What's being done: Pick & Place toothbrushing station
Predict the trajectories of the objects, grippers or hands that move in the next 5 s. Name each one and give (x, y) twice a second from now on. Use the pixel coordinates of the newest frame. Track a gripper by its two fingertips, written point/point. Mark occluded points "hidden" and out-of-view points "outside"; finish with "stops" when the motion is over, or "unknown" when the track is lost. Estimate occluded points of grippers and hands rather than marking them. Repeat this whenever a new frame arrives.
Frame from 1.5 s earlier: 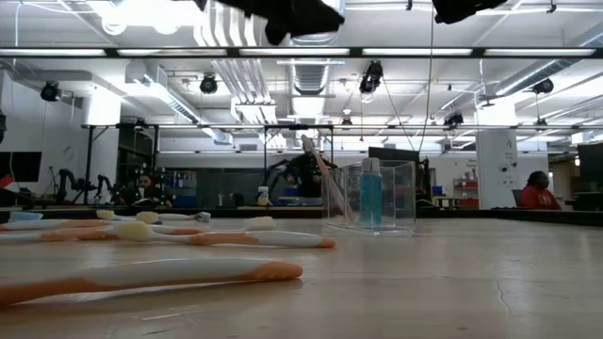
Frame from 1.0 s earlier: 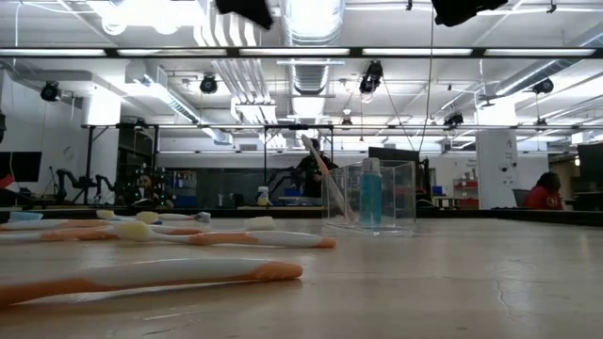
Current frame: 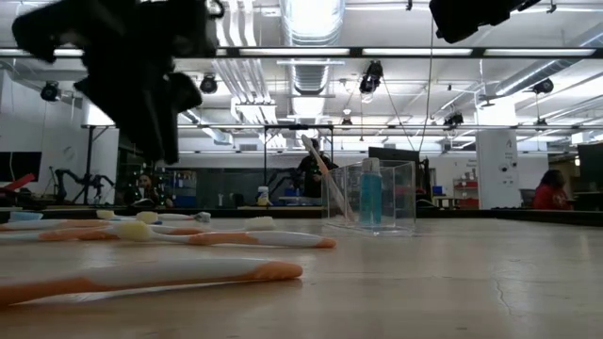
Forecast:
robot's left gripper: (169, 161)/(155, 159) (143, 199)/(127, 197) (139, 205)/(124, 204) (136, 207)/(121, 206) (109, 216)/(96, 214) (4, 185)/(17, 189) outside outside outside outside outside

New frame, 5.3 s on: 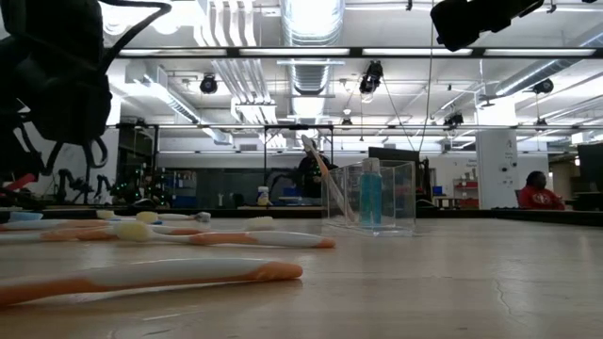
robot's left gripper: outside outside outside outside outside (70, 196)/(86, 190) outside/(9, 183) outside/(9, 184) (38, 187)/(48, 180) (38, 188)/(47, 182) (52, 188)/(61, 182)

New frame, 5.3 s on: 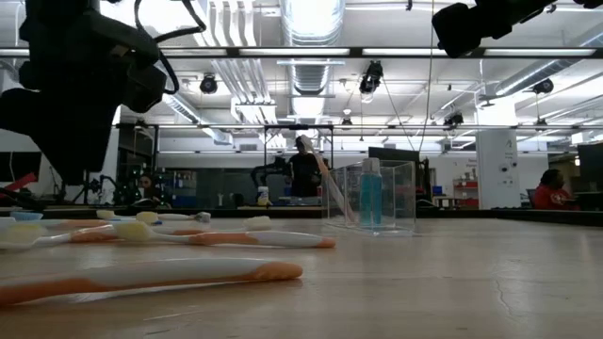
robot's left gripper: (76, 179)/(96, 166) (84, 178)/(128, 159) (43, 164)/(101, 139) outside/(64, 136) outside outside outside outside outside outside outside

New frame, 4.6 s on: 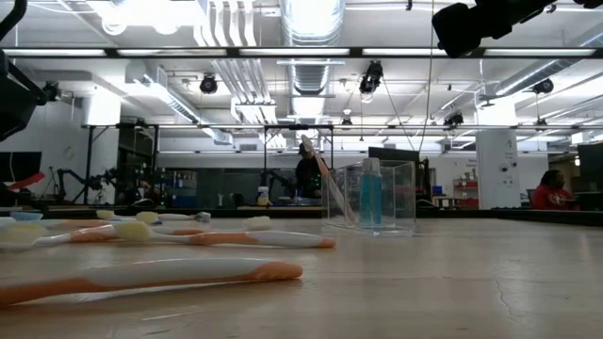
small blue mouthwash bottle: hidden hidden hidden hidden (9, 231) (16, 218) (18, 223) (15, 232) stops
orange and white toothbrush: (60, 235) (60, 235) (60, 235) (62, 235) (65, 235) (67, 235) (72, 235) (78, 234) stops

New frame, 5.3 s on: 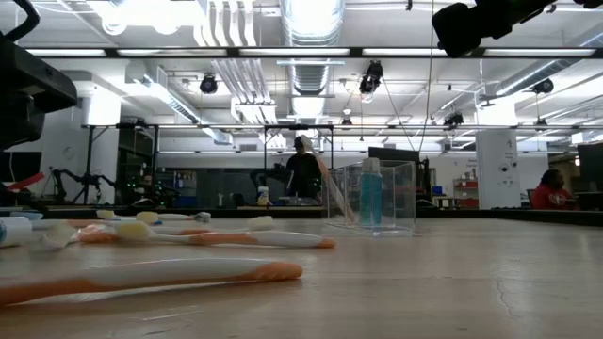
small blue mouthwash bottle: (13, 232) (13, 232) (11, 232) (11, 230) (16, 210) (45, 172) (129, 94) (170, 77) (196, 66) (204, 67) (214, 76)
robot's left gripper: outside outside outside outside outside outside (110, 111)/(121, 94) (160, 83)/(164, 69) (183, 89)/(190, 78) (186, 88)/(192, 78) (198, 97)/(204, 92)
robot's right gripper: (441, 47)/(450, 42) (441, 47)/(450, 42) (441, 47)/(450, 42) (441, 47)/(450, 42) (441, 47)/(450, 42) (441, 47)/(450, 42) (441, 47)/(450, 42) (441, 47)/(450, 42) (441, 48)/(450, 41) (440, 45)/(450, 41) outside

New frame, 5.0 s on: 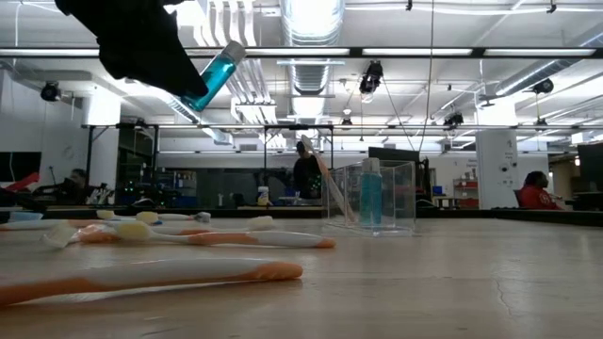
small blue mouthwash bottle: (213, 76) (228, 70) (241, 56) (253, 39) stops
robot's left gripper: (197, 96)/(203, 91) (213, 91)/(217, 88) (223, 78)/(226, 76) (238, 62)/(241, 59) stops
robot's right gripper: outside (364, 2)/(365, 12) outside/(310, 10) outside/(290, 1) outside/(287, 3) outside/(286, 8) outside/(281, 0) outside/(282, 11) outside/(282, 11) outside/(285, 18) outside/(280, 20)

